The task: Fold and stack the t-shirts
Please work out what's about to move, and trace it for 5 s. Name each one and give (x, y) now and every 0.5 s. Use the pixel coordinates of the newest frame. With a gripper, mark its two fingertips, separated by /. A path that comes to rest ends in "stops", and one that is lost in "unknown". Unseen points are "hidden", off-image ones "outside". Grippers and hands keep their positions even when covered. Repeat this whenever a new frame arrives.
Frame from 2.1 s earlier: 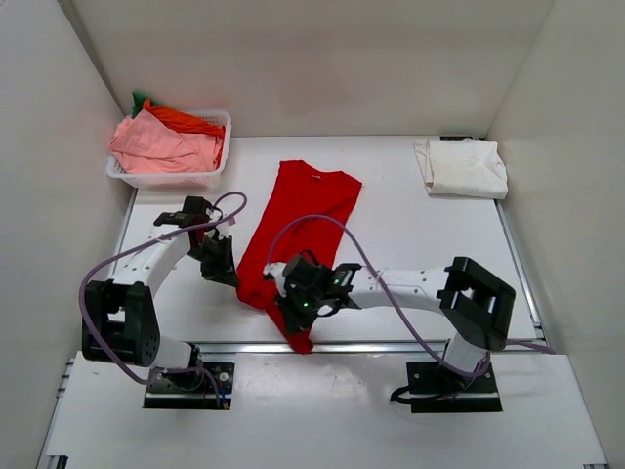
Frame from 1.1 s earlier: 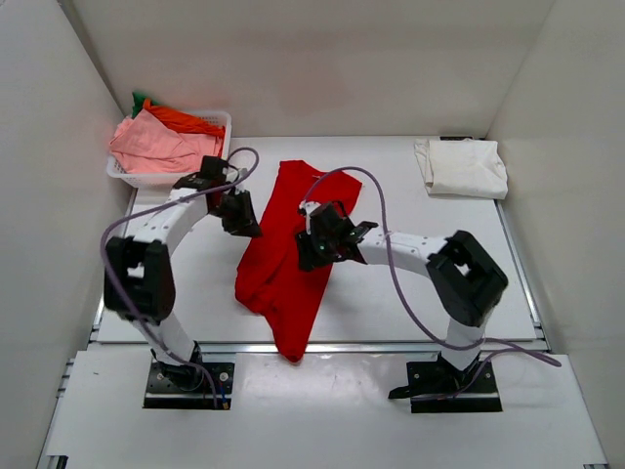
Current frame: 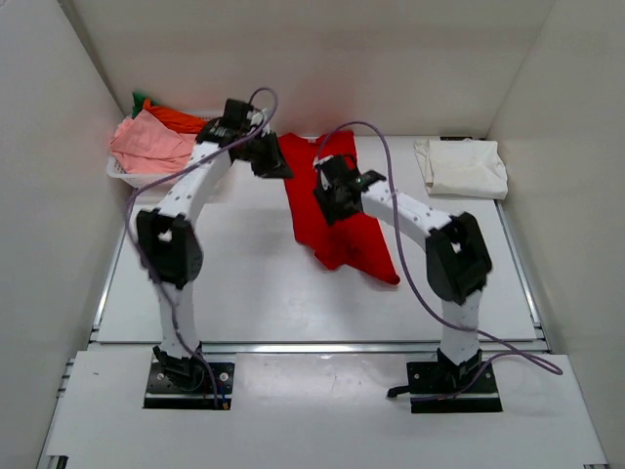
red t-shirt: (331, 205) (331, 205) (331, 205) (331, 209) (330, 228) stops
robot's left gripper: (290, 176)/(292, 175) (262, 245)/(263, 244) (262, 244)/(263, 244) (261, 244)/(261, 244) (259, 248)/(260, 248) (258, 249)/(259, 249) (258, 251)/(259, 250) stops
robot's right gripper: (331, 220)/(346, 213) (338, 274)/(351, 267) (323, 273)/(338, 262) (328, 270)/(330, 268) (297, 310)/(299, 309) (301, 301)/(308, 296) (309, 290)/(318, 285) (310, 300)/(315, 297) (307, 310)/(315, 305) (309, 309)/(310, 308) (311, 290)/(313, 289)

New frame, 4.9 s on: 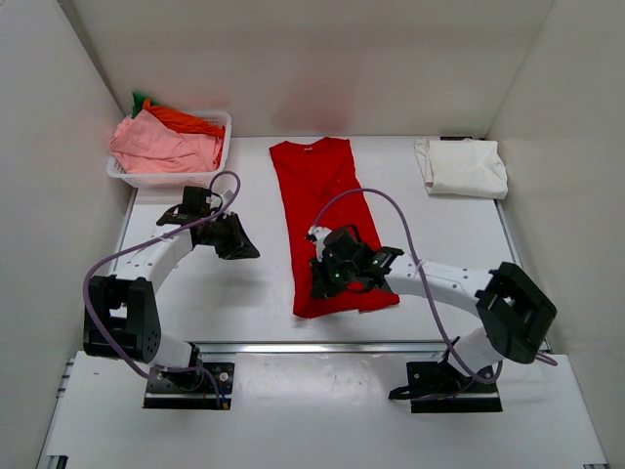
red t-shirt: (329, 232) (330, 231) (331, 231) (335, 233) (335, 234) (333, 234) (327, 237) (326, 237) (325, 251) (323, 240) (323, 222)
robot's left gripper: (257, 254)/(258, 254) (257, 254)/(258, 254) (262, 256)/(263, 255) (264, 257)/(265, 256) (294, 266)/(294, 265) (311, 277)/(312, 276) (285, 299)/(291, 298) (290, 319)/(299, 318) (295, 339)/(295, 339) (287, 294)/(287, 294) (284, 227)/(284, 227)
robot's right gripper: (311, 295)/(312, 294) (324, 288)/(325, 288) (356, 299)/(358, 299) (367, 309)/(368, 309) (376, 293)/(390, 295) (374, 302)/(377, 302) (358, 302)/(371, 301) (368, 316)/(386, 317) (363, 335)/(365, 335) (367, 295)/(369, 295) (358, 225)/(361, 225)

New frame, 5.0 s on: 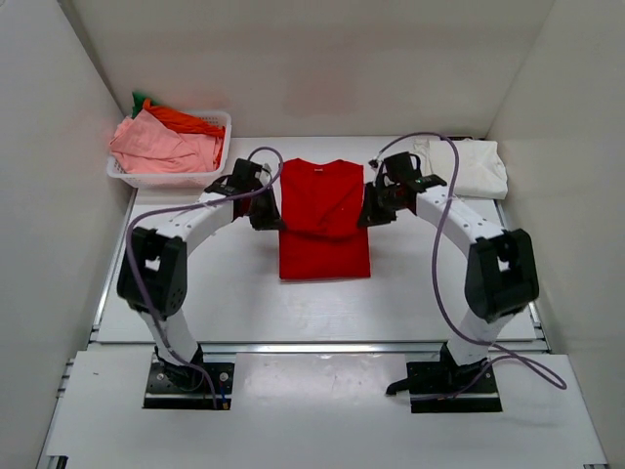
red t-shirt: (323, 221) (323, 221) (323, 221) (321, 221) (326, 245) (334, 250) (338, 224) (339, 221) (339, 221) (334, 224) (333, 222)
robot's left gripper: (284, 227)/(284, 227) (271, 227)/(280, 223) (269, 285)/(279, 282) (280, 269)/(287, 266) (280, 311)/(280, 311) (289, 256)/(289, 256) (296, 181)/(300, 178) (288, 196)/(293, 192) (287, 221)/(292, 218) (308, 214)/(309, 213) (301, 225)/(302, 225)
robot's right gripper: (358, 225)/(361, 225) (369, 229)/(383, 231) (355, 273)/(370, 274) (358, 270)/(361, 271) (356, 318)/(358, 318) (377, 263)/(379, 263) (376, 187)/(388, 190) (373, 196)/(400, 202) (361, 212)/(390, 213) (357, 209)/(383, 215) (342, 229)/(345, 230)

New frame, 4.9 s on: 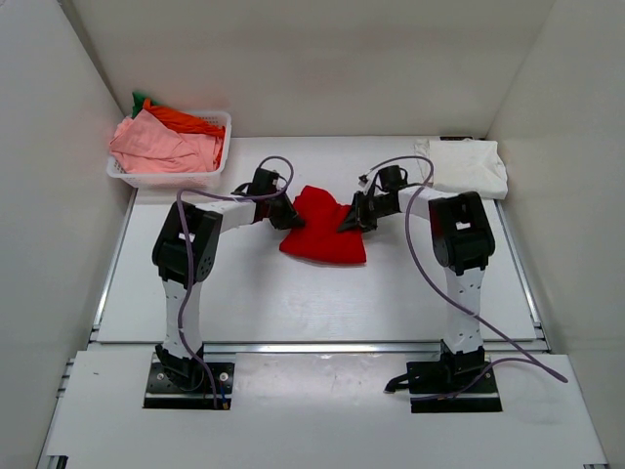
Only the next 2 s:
red t-shirt: (324, 229) (364, 198) (438, 171) (456, 163) (456, 162)
robot's left gripper: (303, 224)/(303, 224) (289, 218)/(289, 218) (283, 231)/(283, 231) (283, 237)/(284, 236) (284, 245)/(286, 244)
robot's right gripper: (339, 231)/(341, 232) (378, 191)/(382, 190) (456, 162)/(462, 161) (481, 151)/(489, 150) (471, 146)/(507, 143)

